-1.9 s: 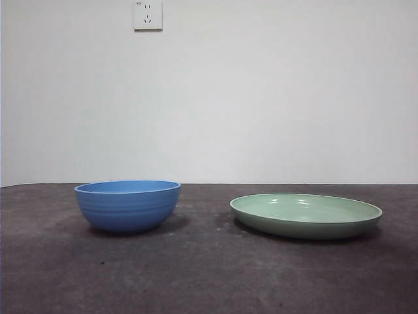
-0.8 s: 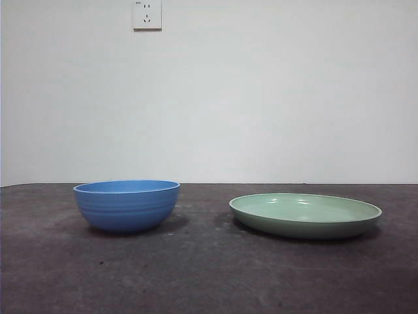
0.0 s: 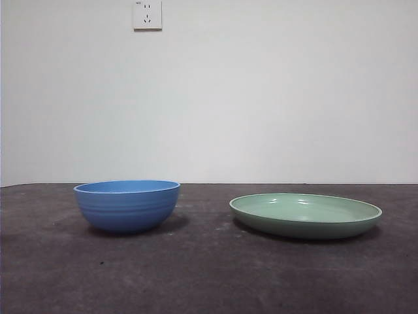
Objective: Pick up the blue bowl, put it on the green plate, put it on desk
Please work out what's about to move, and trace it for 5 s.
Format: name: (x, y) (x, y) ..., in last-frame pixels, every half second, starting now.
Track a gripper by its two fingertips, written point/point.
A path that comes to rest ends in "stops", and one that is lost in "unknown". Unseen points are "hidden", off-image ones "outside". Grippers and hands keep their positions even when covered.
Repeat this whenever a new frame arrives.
left gripper: outside outside (1, 48)/(5, 44) (8, 38)/(12, 34) (23, 22)/(28, 18) (24, 60)/(61, 27) (54, 96)/(100, 70) (64, 155)/(111, 141) (65, 194)/(112, 184) (76, 201)/(97, 196) (80, 199)/(91, 196)
right gripper: outside outside outside (415, 37)/(417, 40) (408, 30)/(414, 33) (405, 28)/(412, 31) stops

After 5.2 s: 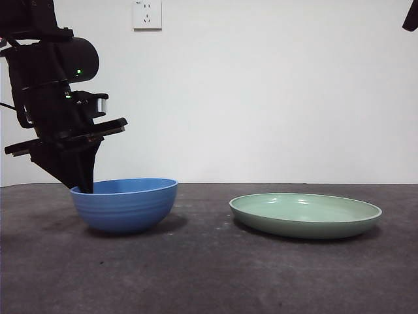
blue bowl: (124, 205) (147, 174) (199, 122) (252, 118) (292, 166) (296, 195) (296, 199) (298, 201) stops
left gripper: (81, 198)/(89, 196) (101, 166)/(109, 163) (154, 120)/(161, 116) (209, 120)/(216, 115) (246, 163)/(253, 159) (250, 187)/(257, 185) (237, 155)/(250, 151) (218, 99)/(240, 91) outside (80, 56)/(100, 19) (84, 59)/(104, 22)
right gripper: (404, 27)/(411, 31) (404, 27)/(411, 31) (405, 27)/(411, 31) (413, 10)/(417, 13) outside outside outside outside outside outside outside

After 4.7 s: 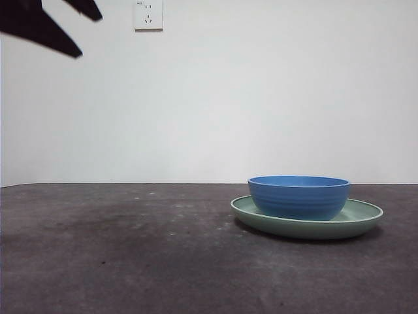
blue bowl: (298, 201) (298, 201) (298, 201) (298, 201) (299, 201) (293, 183) (277, 166) (225, 161) (195, 186) (195, 202) (193, 203)
green plate: (306, 216) (306, 216) (306, 216) (306, 216) (307, 216) (302, 198) (287, 182) (232, 177) (202, 203) (202, 217) (202, 217)
left gripper: (80, 56)/(100, 19) (86, 61)/(106, 24) stops
right gripper: outside outside (376, 143)/(417, 152) (356, 201)/(390, 208) (361, 218)/(375, 217) (356, 195)/(369, 195) (342, 175)/(353, 176) (291, 173)/(301, 173) (261, 198)/(272, 201) (265, 197)/(282, 206) (292, 129)/(317, 141)

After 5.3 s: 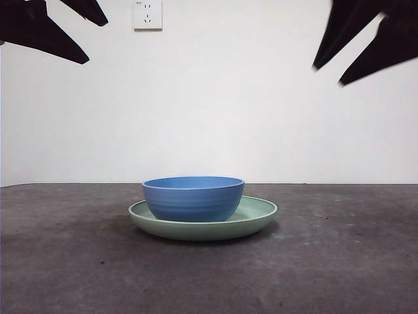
left gripper: (86, 61)/(106, 24) (86, 61)/(105, 24) (86, 61)/(105, 24) (91, 49)/(98, 39) (92, 47)/(98, 41) (93, 47)/(98, 41) outside outside outside outside outside
right gripper: (315, 68)/(341, 83) (368, 20)/(393, 49) (370, 21)/(394, 49) (379, 31)/(388, 40) stops

